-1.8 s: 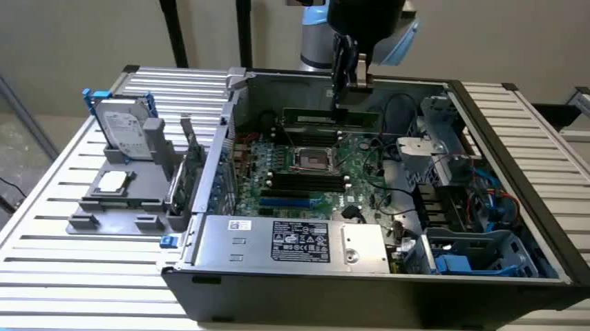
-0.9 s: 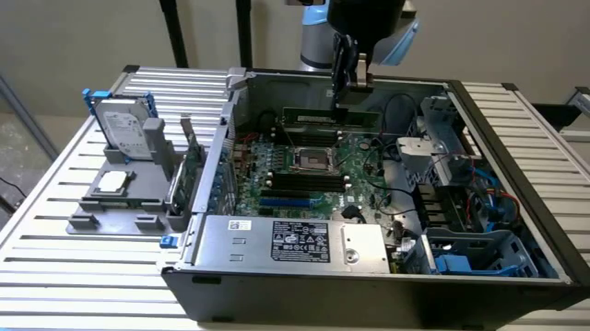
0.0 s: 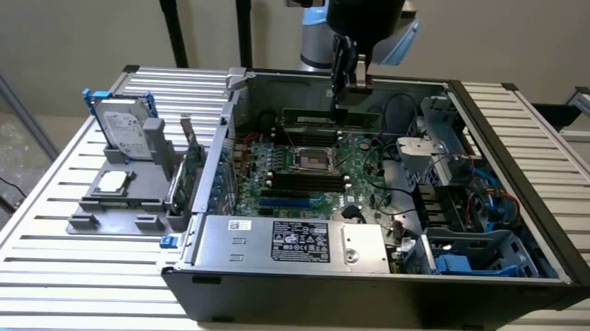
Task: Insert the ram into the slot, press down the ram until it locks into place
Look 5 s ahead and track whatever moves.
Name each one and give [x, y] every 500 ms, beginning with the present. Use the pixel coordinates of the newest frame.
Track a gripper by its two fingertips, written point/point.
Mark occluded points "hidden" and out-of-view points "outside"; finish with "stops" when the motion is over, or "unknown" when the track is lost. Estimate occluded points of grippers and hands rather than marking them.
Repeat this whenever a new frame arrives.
green RAM stick: [331, 120] [325, 121] [319, 121] [316, 122] [315, 124] [314, 127] [313, 131] [313, 135] [313, 140] [313, 145] [313, 150]
gripper: [336, 118]/[336, 120] [331, 120]/[331, 121] [325, 120]/[325, 121] [322, 120]/[322, 121] [320, 122]/[320, 123] [319, 126]/[319, 127] [319, 130]/[319, 131] [318, 135]/[318, 136] [318, 140]/[318, 141] [318, 145]/[318, 146] [318, 150]/[318, 151]

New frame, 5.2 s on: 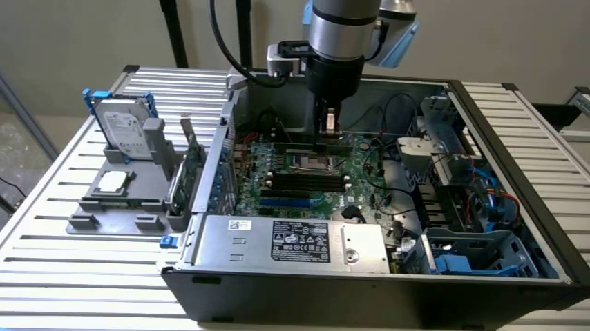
green RAM stick: [313, 152] [312, 156] [312, 160] [311, 163] [311, 167] [311, 170] [310, 172] [310, 174] stops
gripper: [318, 152]/[318, 153] [317, 156]/[317, 157] [317, 160]/[317, 161] [316, 164]/[316, 165] [317, 167]/[317, 169] [316, 171]/[316, 172] [314, 175]/[314, 176] stops

